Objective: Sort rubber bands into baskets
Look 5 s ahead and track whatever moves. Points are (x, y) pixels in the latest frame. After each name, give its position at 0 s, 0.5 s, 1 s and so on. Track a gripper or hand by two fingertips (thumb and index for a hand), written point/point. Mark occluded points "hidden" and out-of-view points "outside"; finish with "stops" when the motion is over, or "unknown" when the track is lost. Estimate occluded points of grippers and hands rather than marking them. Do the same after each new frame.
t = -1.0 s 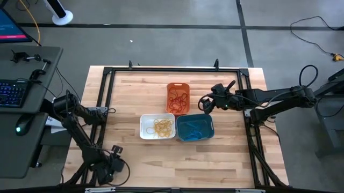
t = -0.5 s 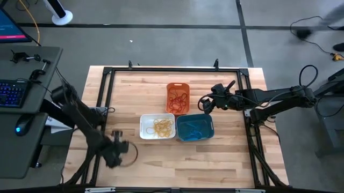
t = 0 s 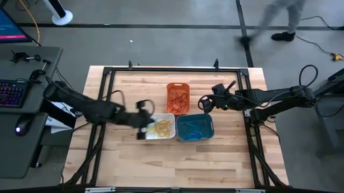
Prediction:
robot's left gripper: (154, 121)/(154, 121) (189, 120)/(189, 120) (195, 120)/(195, 124) (179, 116)/(179, 120) (152, 96)/(153, 97) (144, 103)/(144, 103) (140, 105)/(140, 105) (140, 105)/(140, 105) (140, 105)/(140, 106) (140, 108)/(140, 108) (138, 108)/(138, 108)
robot's right gripper: (200, 101)/(207, 97) (201, 98)/(207, 96) (201, 98)/(207, 96) (201, 98)/(208, 96) (202, 98)/(209, 94) (199, 100)/(200, 99) (199, 110)/(199, 110) (207, 107)/(207, 107) (211, 108)/(211, 108) (211, 110)/(211, 110) (212, 113)/(212, 113)

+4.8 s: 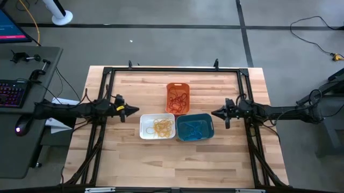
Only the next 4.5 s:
human hand: outside outside outside outside outside outside outside (5, 136)/(16, 127) (10, 130)/(20, 117) (11, 130)/(20, 117)
robot's right gripper: (211, 113)/(211, 113) (216, 109)/(216, 109) stops

